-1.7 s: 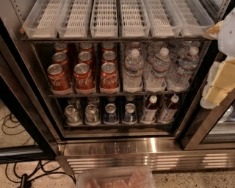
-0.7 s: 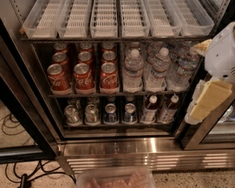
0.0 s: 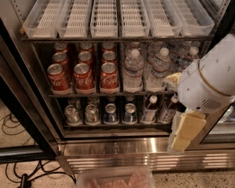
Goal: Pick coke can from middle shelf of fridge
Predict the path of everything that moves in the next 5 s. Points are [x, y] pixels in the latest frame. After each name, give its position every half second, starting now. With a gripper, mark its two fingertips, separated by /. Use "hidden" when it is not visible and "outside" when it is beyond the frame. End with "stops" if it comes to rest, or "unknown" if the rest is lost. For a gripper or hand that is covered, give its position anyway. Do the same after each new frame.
robot gripper with yellow fingers: [172, 152]/[164, 79] [167, 157]/[163, 84] [148, 162]/[154, 92] [123, 168]/[140, 101] [106, 156]/[135, 97] [99, 139]/[138, 91] [102, 129]/[148, 90] [100, 126]/[148, 92] [99, 118]/[144, 89] [100, 107]/[135, 87] [99, 107]/[130, 89]

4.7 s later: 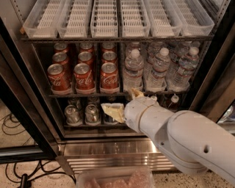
robot gripper with yellow fingers: [102, 105]/[131, 88] [97, 109]/[130, 89] [93, 112]/[129, 90] [91, 113]/[128, 91] [94, 107]/[126, 89] [96, 101]/[124, 87] [98, 96]/[122, 84] [99, 89]/[120, 79] [98, 84]/[120, 74] [97, 83]/[120, 73] [97, 82]/[120, 72]

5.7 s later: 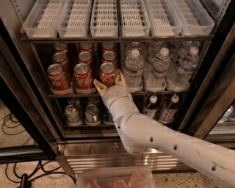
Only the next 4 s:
red Coca-Cola can: [108, 76] [106, 76] [106, 76] [106, 74] [103, 68] [108, 69] [123, 81] [111, 98] [98, 118]
robot gripper with yellow fingers: [95, 80]/[119, 70] [96, 78]/[117, 70] [96, 79]/[117, 70] [95, 76]/[116, 68] [91, 69]/[113, 61] [95, 71]/[119, 62] [111, 82]/[135, 71] [98, 99]/[123, 87] [85, 118]/[109, 105]

